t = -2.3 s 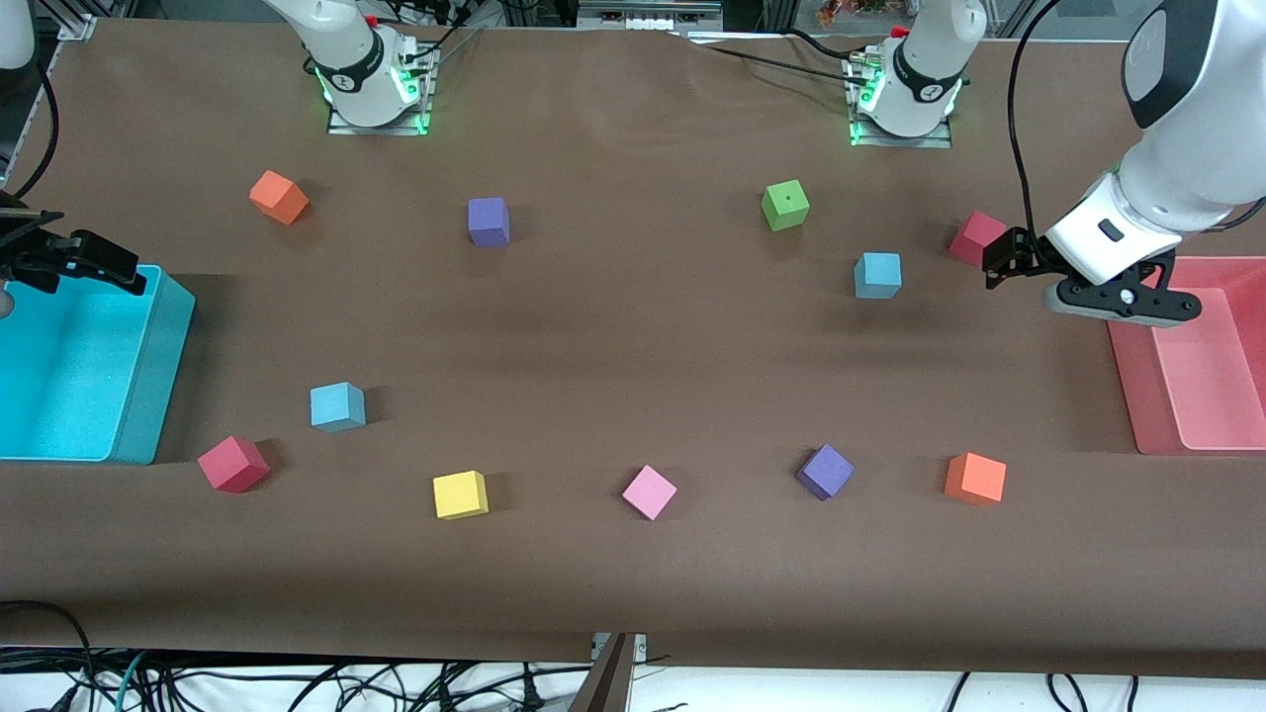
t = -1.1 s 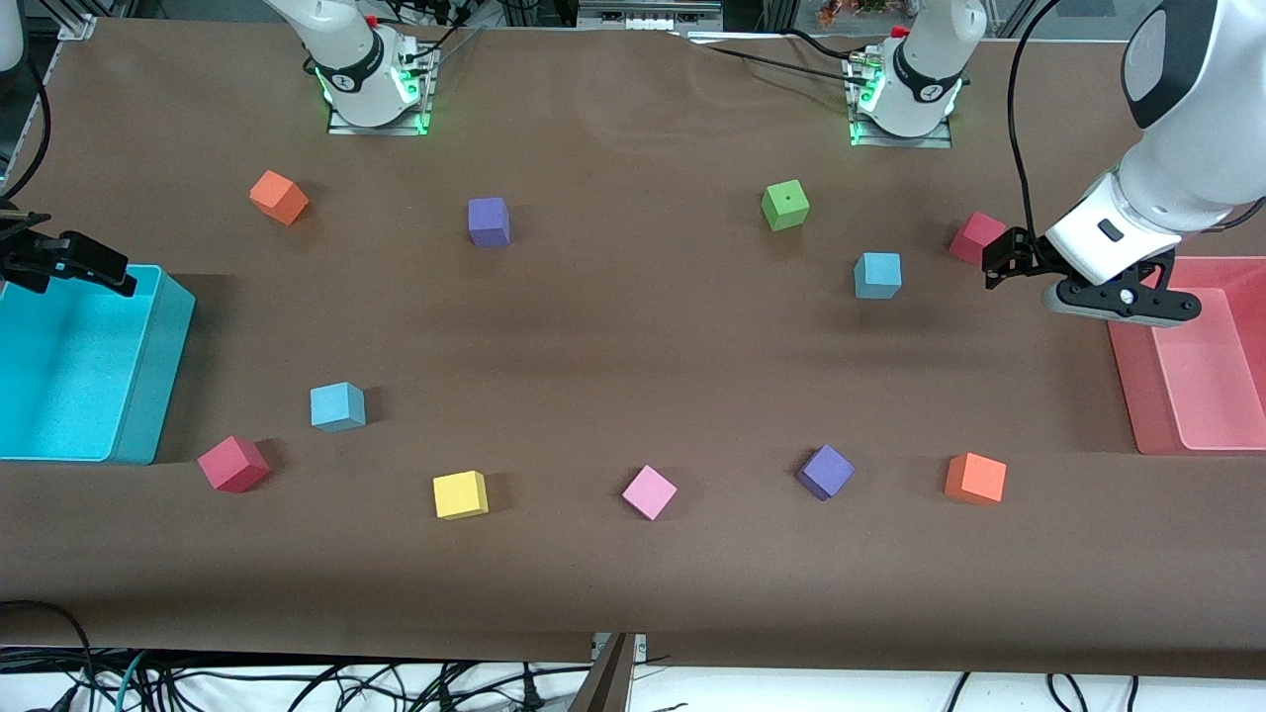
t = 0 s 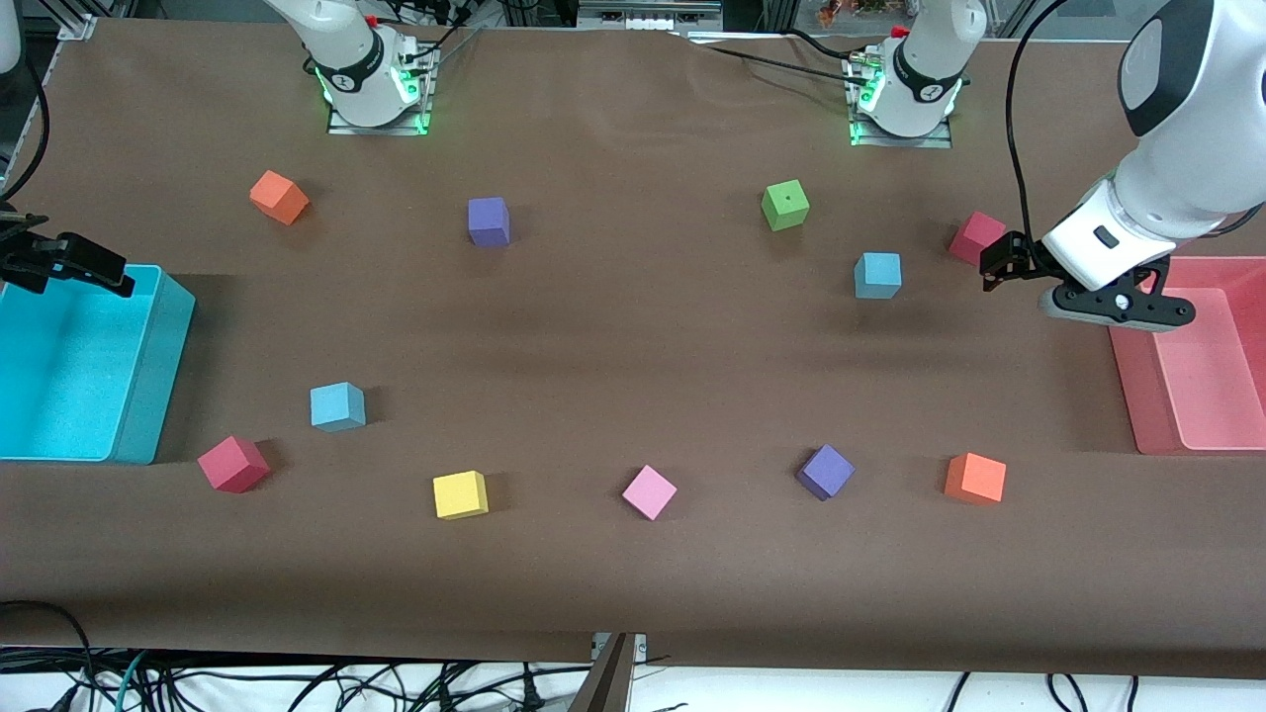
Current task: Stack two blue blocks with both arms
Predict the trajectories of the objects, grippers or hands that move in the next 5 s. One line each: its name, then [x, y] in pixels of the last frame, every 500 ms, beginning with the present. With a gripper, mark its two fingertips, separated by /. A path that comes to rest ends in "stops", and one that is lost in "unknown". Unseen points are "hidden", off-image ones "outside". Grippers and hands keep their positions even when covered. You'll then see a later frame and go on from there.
light blue block: [336, 405] [336, 405] [336, 405] [336, 405] [336, 405] [336, 405] [336, 405] [336, 405] [346, 405] [391, 403] [467, 389]
robot's right gripper: [48, 286]/[127, 290] [48, 286]/[127, 290] [49, 287]/[128, 291] [103, 312]/[178, 313] [176, 371]/[243, 369] [263, 417]/[323, 410] [289, 428]/[345, 421] [300, 426]/[355, 419] [311, 419]/[355, 413] [334, 426]/[367, 421] [451, 400]/[484, 400]

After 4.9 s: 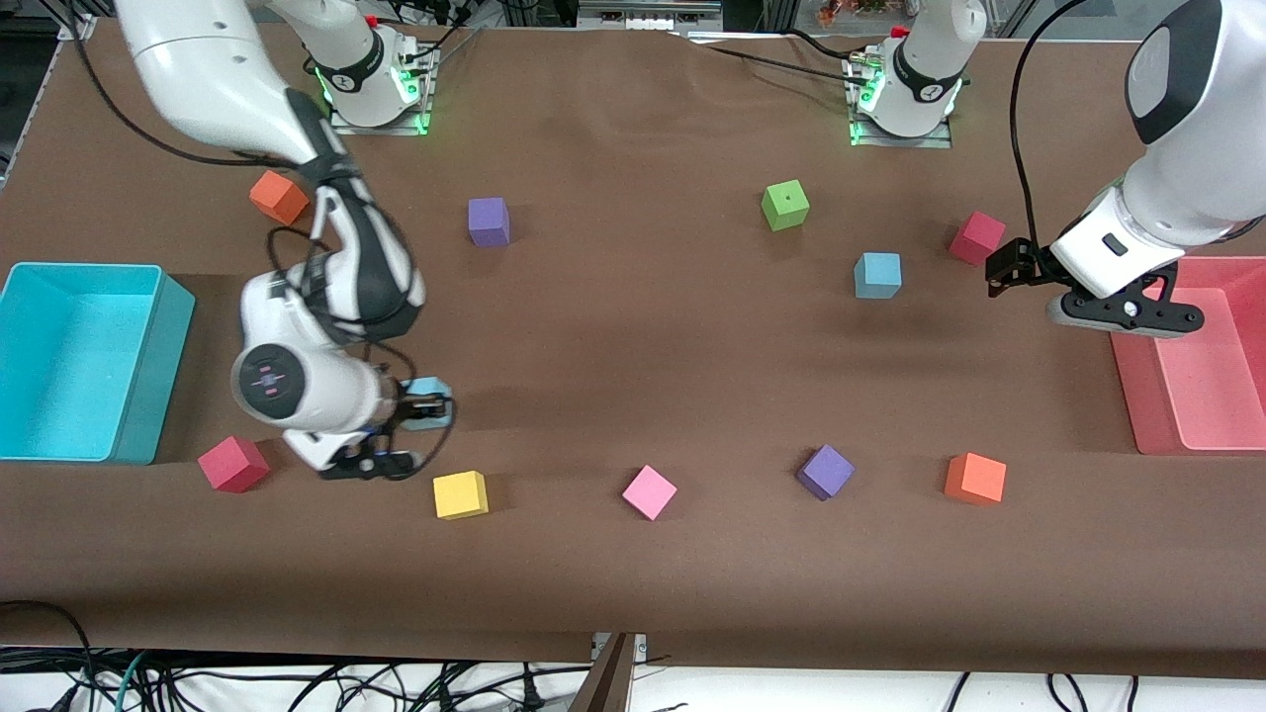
light blue block: [423, 401] [561, 358] [636, 328] [651, 320] stops
robot's left gripper: [994, 289]/[1069, 299] [994, 290]/[1069, 299] [993, 290]/[1068, 300] [987, 295]/[1060, 304] [987, 295]/[1060, 304] [979, 293]/[1051, 304] [958, 294]/[1027, 305] [939, 295]/[1002, 306] [906, 289]/[962, 300] [874, 267]/[925, 278] [868, 266]/[918, 275]
robot's right gripper: [410, 413]/[442, 411] [554, 362]/[587, 365] [622, 330]/[653, 333] [636, 324]/[666, 328] [619, 337]/[673, 340] [540, 395]/[597, 373] [499, 437]/[534, 388] [535, 440]/[554, 387] [557, 394]/[566, 342] [573, 398]/[572, 342] [586, 391]/[581, 338]

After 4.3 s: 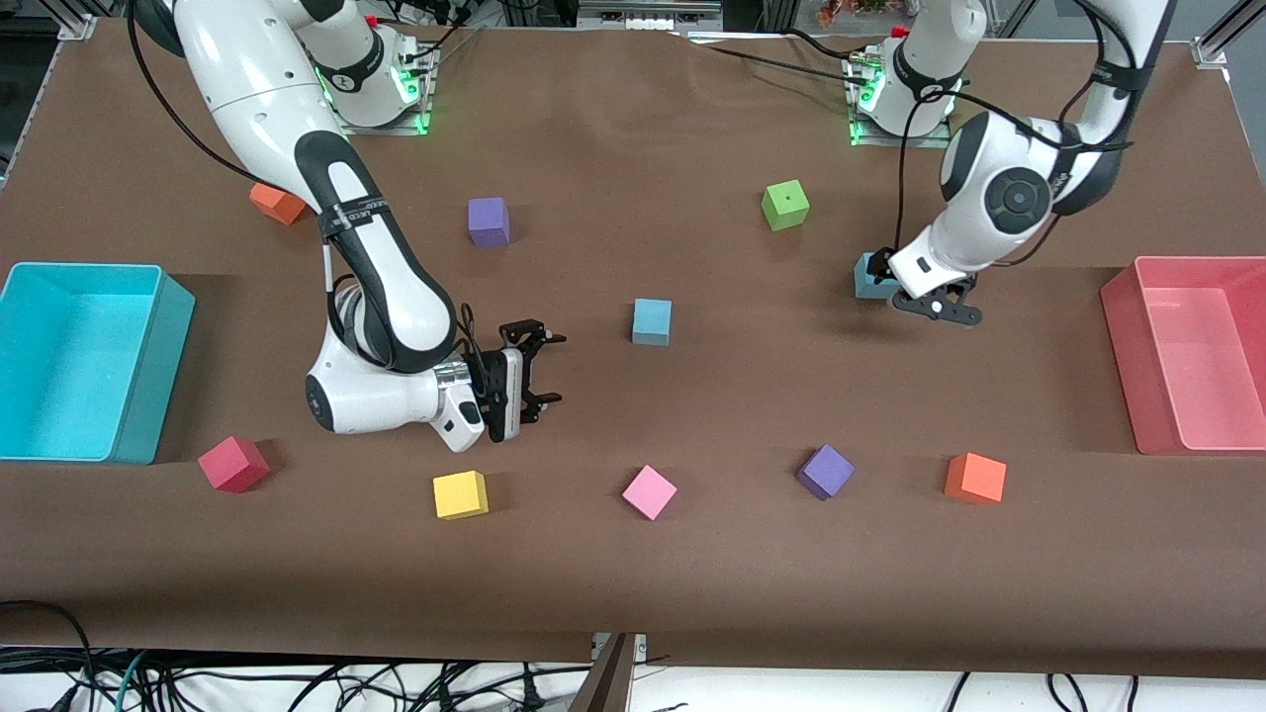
light blue block: [878, 275] [878, 275] [878, 275] [877, 275] [877, 275] [864, 277] [828, 282] [750, 294] [699, 301] [664, 304] [653, 303]
robot's left gripper: [880, 278]/[933, 289] [874, 265]/[924, 276] [865, 266]/[915, 275] [861, 268]/[910, 277] [863, 270]/[894, 274] [854, 272]/[885, 275] [812, 274]/[844, 274] [740, 285]/[772, 282] [667, 299]/[699, 293] [641, 298]/[672, 291] [645, 304]/[676, 297]
robot's right gripper: [559, 395]/[562, 341] [579, 396]/[575, 341] [601, 387]/[597, 334] [616, 382]/[612, 331] [619, 376]/[614, 325] [624, 369]/[617, 319] stops

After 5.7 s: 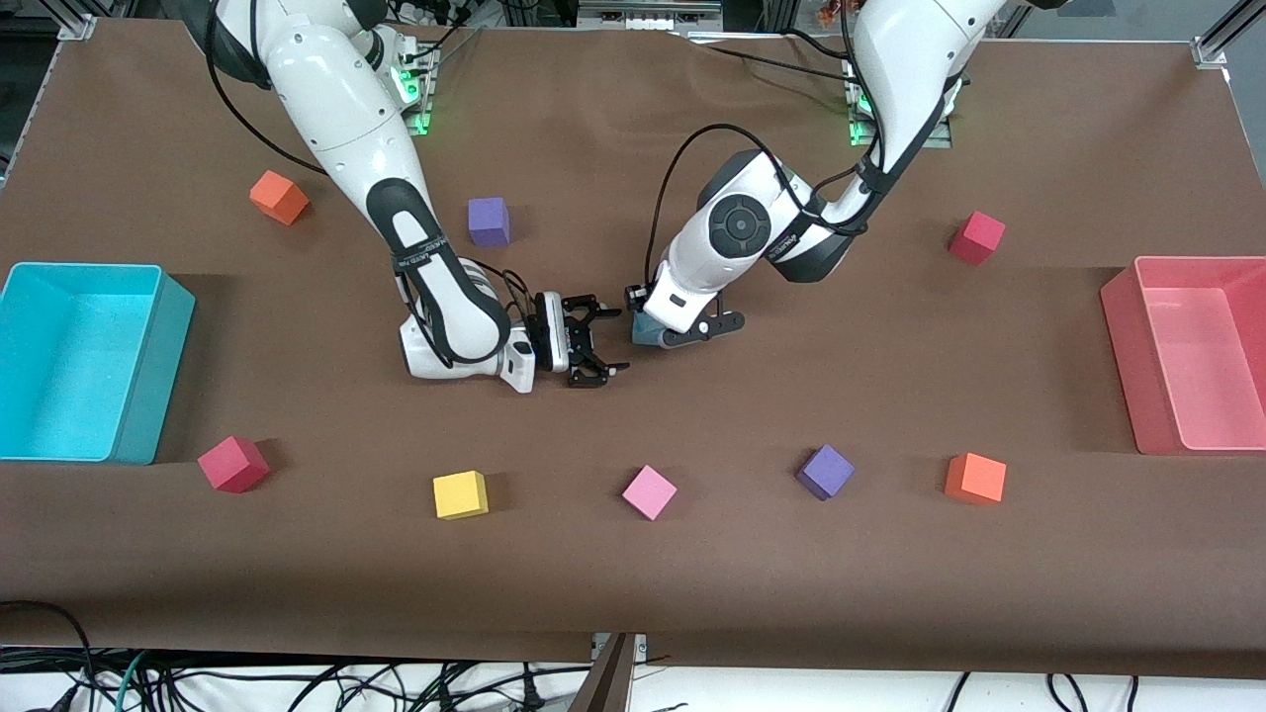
robot's left gripper: [640, 305]/[670, 297] [626, 306]/[674, 292] [629, 301]/[679, 286] [685, 278]/[741, 264] [776, 248]/[841, 245] [923, 232]/[997, 248] [1009, 236]/[1088, 252] stops
robot's right gripper: [628, 363]/[620, 314] [625, 362]/[618, 314] [623, 365]/[616, 316] [588, 394]/[582, 343] [508, 412]/[505, 350] [448, 439]/[473, 377] [484, 423]/[524, 374] [275, 420]/[330, 380] [62, 376]/[141, 341] [33, 298]/[112, 290] [66, 259]/[141, 262]

